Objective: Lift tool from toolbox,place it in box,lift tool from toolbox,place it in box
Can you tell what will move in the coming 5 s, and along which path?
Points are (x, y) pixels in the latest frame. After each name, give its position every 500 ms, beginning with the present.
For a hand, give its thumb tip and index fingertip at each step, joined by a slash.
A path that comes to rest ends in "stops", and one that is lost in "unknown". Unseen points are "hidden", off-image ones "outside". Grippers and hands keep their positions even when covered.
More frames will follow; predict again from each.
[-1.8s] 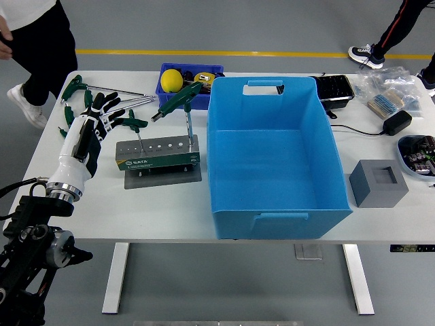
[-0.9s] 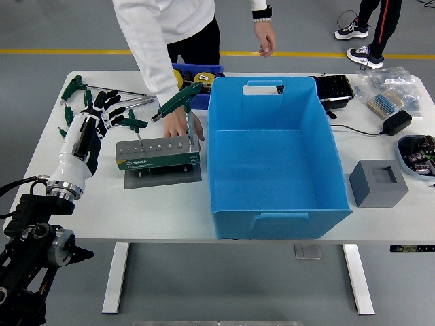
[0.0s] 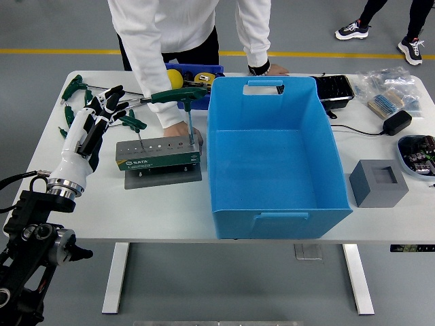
left robot hand: (117, 94)/(122, 87) (175, 94)/(158, 62) (202, 108)/(187, 64) (222, 117)/(207, 66) (212, 112)/(195, 71) (210, 112)/(190, 76) (207, 109)/(183, 77) (206, 110)/(180, 79) (205, 110)/(179, 81) stops
right robot hand: outside outside outside outside outside (392, 322)/(408, 325) (391, 320)/(408, 325) (391, 315)/(410, 325) (392, 311)/(412, 325) stops

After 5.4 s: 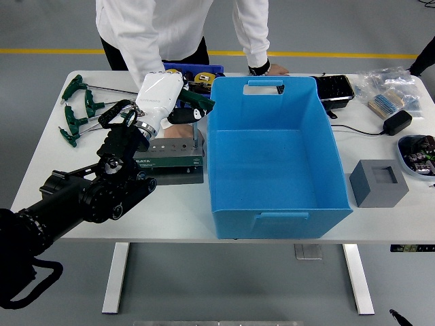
large green T-handle hex key: (192, 116) (196, 103) (210, 67) (252, 56) (302, 130) (281, 156) (270, 157) stops
left robot hand: (206, 112)/(187, 84) (209, 100)/(191, 69) (222, 58)/(203, 24) (265, 45)/(241, 15) (318, 123)/(307, 79) (305, 158)/(304, 114) (309, 148)/(321, 88) (257, 107)/(252, 49) (159, 98)/(134, 63) (106, 104)/(98, 101) (99, 117)/(112, 135)
right robot hand: (390, 310)/(411, 325) (391, 314)/(409, 325) (392, 319)/(408, 325) (392, 318)/(408, 325) (394, 313)/(412, 325) (396, 311)/(416, 325) (397, 314)/(416, 325) (398, 321)/(413, 325) outside outside outside
human hand on the left: (203, 144)/(192, 148) (203, 143)/(192, 147) (203, 141)/(192, 147) (203, 141)/(192, 147) (203, 141)/(192, 147) (203, 141)/(192, 147) (202, 141)/(191, 146) (188, 139)/(177, 145) (168, 139)/(157, 144) stops

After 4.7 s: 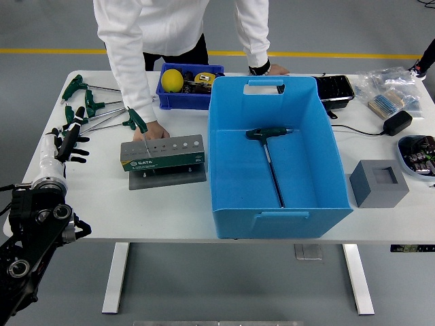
small green T-handle hex key: (141, 133) (141, 133) (141, 133) (141, 134) (140, 134) (140, 134) (139, 130) (139, 104) (190, 84) (266, 137) (288, 161)
left robot hand: (82, 107)/(88, 120) (111, 124)/(128, 145) (129, 131)/(155, 153) (118, 124)/(146, 145) (112, 121)/(140, 143) (114, 113)/(143, 137) (114, 96)/(156, 120) (110, 69)/(151, 87) (164, 37)/(207, 63) (279, 104)/(289, 140) (292, 118)/(280, 132)
human hand on the left: (169, 139)/(158, 145) (169, 139)/(158, 145) (169, 139)/(158, 145) (169, 139)/(158, 145) (169, 139)/(158, 145) (169, 139)/(158, 145) (169, 137)/(157, 143) (150, 102)/(135, 114) outside (34, 2)/(30, 11) outside
human hand on the right: (268, 76)/(288, 73) (268, 76)/(288, 73) (268, 76)/(288, 73) (268, 76)/(288, 73) (268, 76)/(288, 73) (268, 76)/(288, 73) (268, 76)/(288, 73) (268, 76)/(288, 73) (250, 67)/(261, 71) (160, 32)/(168, 39) (59, 33)/(69, 37)

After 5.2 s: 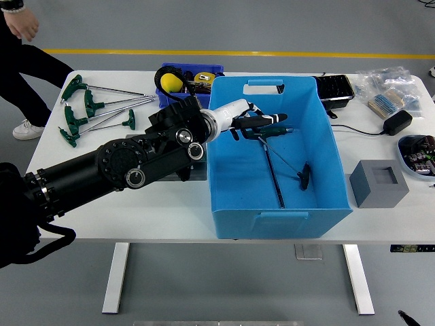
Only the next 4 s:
small green T-handle hex key: (291, 166) (290, 182) stops
left robot hand: (287, 116)/(266, 117) (293, 73)/(277, 35) (189, 127)/(179, 90) (201, 137)/(190, 104) (192, 125)/(181, 94) (190, 114)/(178, 83) (187, 116)/(175, 86) (179, 110)/(166, 82) (142, 94)/(124, 69)
right robot hand: (399, 312)/(419, 325) (400, 317)/(415, 325) outside outside outside (402, 317)/(417, 325) outside (404, 321)/(418, 325) outside

